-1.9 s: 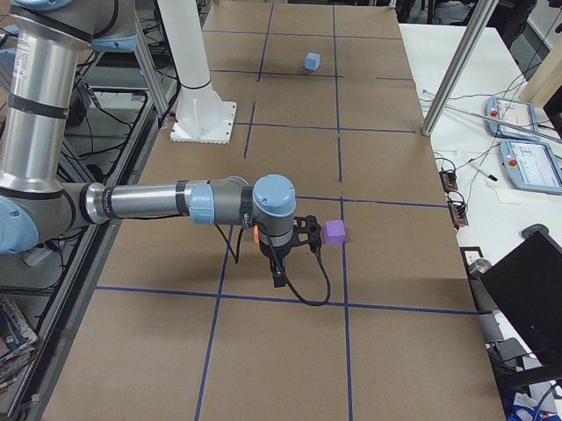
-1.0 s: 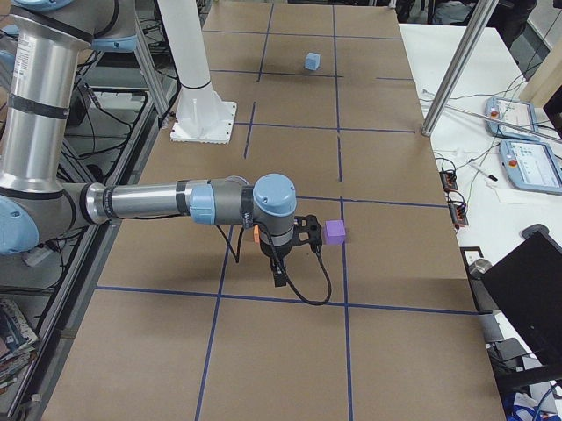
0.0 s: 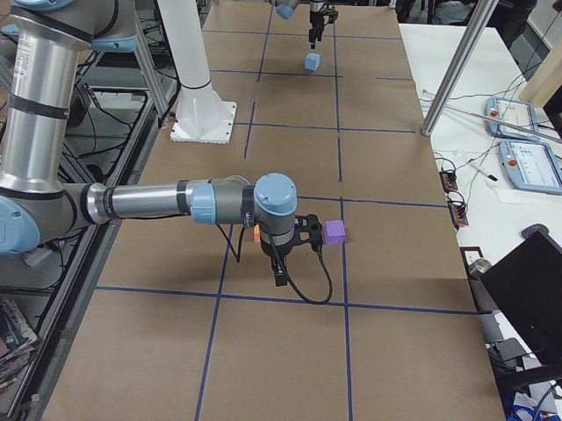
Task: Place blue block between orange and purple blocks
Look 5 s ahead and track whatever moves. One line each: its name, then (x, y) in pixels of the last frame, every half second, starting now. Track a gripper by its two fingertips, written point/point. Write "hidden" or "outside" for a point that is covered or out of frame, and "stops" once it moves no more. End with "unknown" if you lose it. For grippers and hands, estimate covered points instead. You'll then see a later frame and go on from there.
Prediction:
light blue block: (313, 61) (313, 62) (313, 62) (315, 69) (317, 84) (315, 96) (310, 108) (305, 119) stops
left gripper: (281, 285)/(281, 281) (281, 285)/(281, 281) (281, 285)/(281, 281) (281, 285)/(281, 280) (281, 284)/(281, 279) (286, 277)/(285, 273) (292, 269)/(292, 264) (299, 261)/(298, 256) (301, 216)/(301, 211) (304, 165)/(304, 159) (306, 126)/(306, 121)
right gripper: (313, 48)/(316, 42) (312, 55)/(315, 49) (311, 63)/(315, 56) (312, 73)/(315, 67) (316, 89)/(317, 82) (318, 91)/(319, 84) (319, 89)/(319, 82) (320, 86)/(320, 80) (323, 65)/(323, 59) (325, 40)/(325, 35) (327, 23)/(327, 18)

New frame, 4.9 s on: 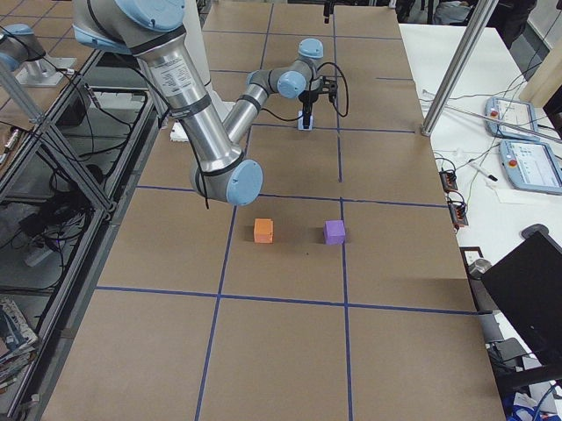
light blue block: (305, 120) (305, 120) (305, 120) (306, 121) (308, 121) (308, 137) (309, 176) (308, 210) (304, 220) (300, 229) hidden
left gripper: (306, 128)/(306, 123) (306, 121)/(306, 115) (307, 117)/(307, 110) (308, 120)/(308, 113) (309, 123)/(309, 116) (309, 142)/(309, 134) (310, 182)/(310, 173) (309, 218)/(309, 207) (306, 226)/(305, 216) (302, 235)/(301, 224) (299, 251)/(298, 242)

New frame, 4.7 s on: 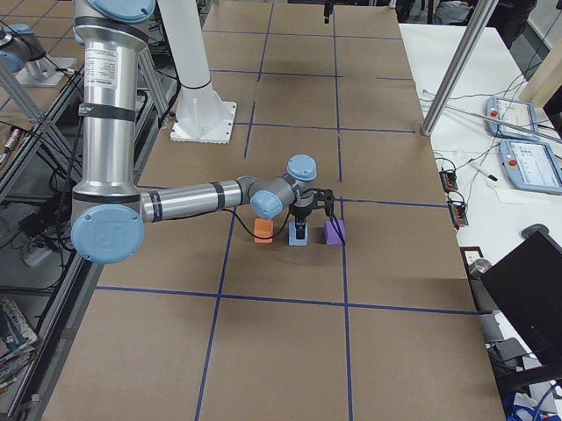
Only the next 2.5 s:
left gripper: (300, 239)/(299, 228) (297, 261)/(296, 253) (294, 283)/(293, 277) (291, 291)/(291, 285) (289, 292)/(289, 287) (288, 294)/(288, 288)
right gripper: (326, 24)/(327, 19) (325, 17)/(325, 13) (323, 10)/(324, 6) outside outside outside

